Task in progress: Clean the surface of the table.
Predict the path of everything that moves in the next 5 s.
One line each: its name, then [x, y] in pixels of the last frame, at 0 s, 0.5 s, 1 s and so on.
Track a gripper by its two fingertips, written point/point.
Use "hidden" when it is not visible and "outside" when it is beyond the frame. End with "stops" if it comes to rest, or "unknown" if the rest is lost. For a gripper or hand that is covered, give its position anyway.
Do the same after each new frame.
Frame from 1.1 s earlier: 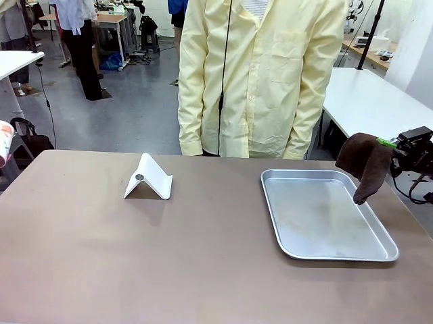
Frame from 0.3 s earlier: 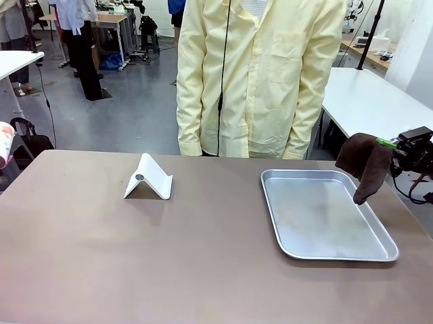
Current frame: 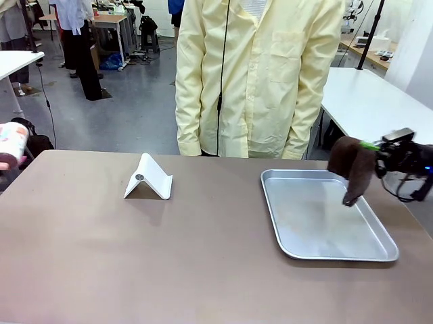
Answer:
pink lint roller with black handle: [8, 144] [60, 137] [106, 128] [113, 127] [116, 129] [122, 132] [137, 143] [145, 158] [149, 165] [152, 169] [152, 169]
brown cloth: [353, 167] [297, 170] [247, 174] [234, 187] [233, 194] [233, 195] [228, 195] [228, 196] [229, 198] stops
robot's left gripper: outside [22, 142]/[20, 149] [83, 119]/[80, 125] [89, 119]/[86, 125] [94, 121]/[91, 126] [97, 122]/[94, 128] [119, 132]/[115, 136] [129, 146]/[125, 150] [136, 153]/[131, 156] [140, 157]/[135, 160] [141, 156]/[133, 162]
robot's right gripper: [357, 148]/[358, 146] [288, 154]/[289, 153] [247, 160]/[248, 158] [234, 169]/[234, 167] [233, 178]/[232, 176] [231, 177]/[231, 175] [223, 173]/[222, 172] [224, 177]/[223, 176] [225, 181]/[224, 179] [230, 181]/[229, 179] [233, 185]/[228, 175]

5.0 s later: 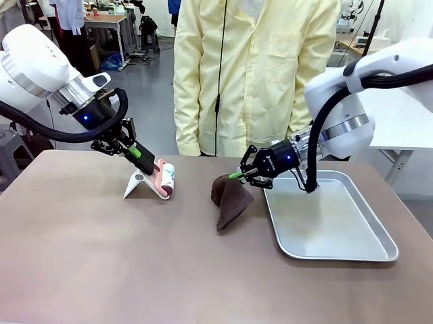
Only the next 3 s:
brown cloth: [231, 200] [236, 205] [240, 211] stops
robot's left gripper: [141, 156]/[133, 162] [142, 155]/[127, 164] [143, 147]/[119, 161] [123, 125]/[101, 145] [50, 96]/[40, 129] [40, 109]/[40, 144] [43, 105]/[45, 139]
robot's right gripper: [233, 185]/[228, 175] [237, 188]/[229, 170] [251, 201]/[234, 177] [274, 199]/[250, 176] [302, 197]/[285, 164] [364, 184]/[374, 144] [372, 182]/[389, 145]

